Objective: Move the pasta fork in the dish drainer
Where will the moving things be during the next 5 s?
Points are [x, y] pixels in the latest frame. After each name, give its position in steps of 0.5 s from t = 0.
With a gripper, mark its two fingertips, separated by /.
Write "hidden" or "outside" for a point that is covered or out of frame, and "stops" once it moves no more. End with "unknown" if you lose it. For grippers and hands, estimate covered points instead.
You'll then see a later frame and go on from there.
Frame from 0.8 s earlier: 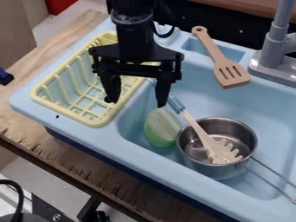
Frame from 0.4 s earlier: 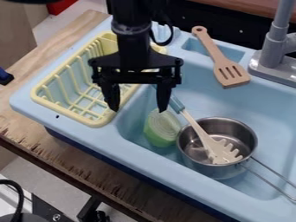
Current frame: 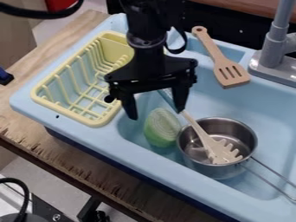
cream pasta fork with blue handle: [198, 128] [198, 128] [198, 128] [198, 128] [198, 128] [190, 131] [170, 117] [151, 103] [124, 91] [119, 83] [117, 80]
steel saucepan with wire handle: [221, 149] [221, 149] [221, 149] [221, 149] [221, 149] [222, 156] stops
black robot gripper: [134, 119]/[179, 113] [147, 115]/[188, 102] [156, 115]/[193, 98] [161, 118]/[191, 102] [171, 114]/[185, 106] [166, 115]/[180, 108] [149, 98]/[163, 92] [131, 81]/[146, 76] [114, 69]/[130, 67] [120, 63]/[134, 65] [124, 60]/[136, 63]

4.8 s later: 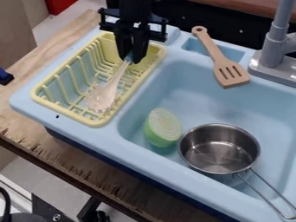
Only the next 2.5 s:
black robot gripper: [124, 60]/[136, 63] [124, 59]/[136, 63] [119, 61]/[137, 64] [114, 63]/[143, 64] [113, 63]/[148, 62] [112, 64]/[152, 60]

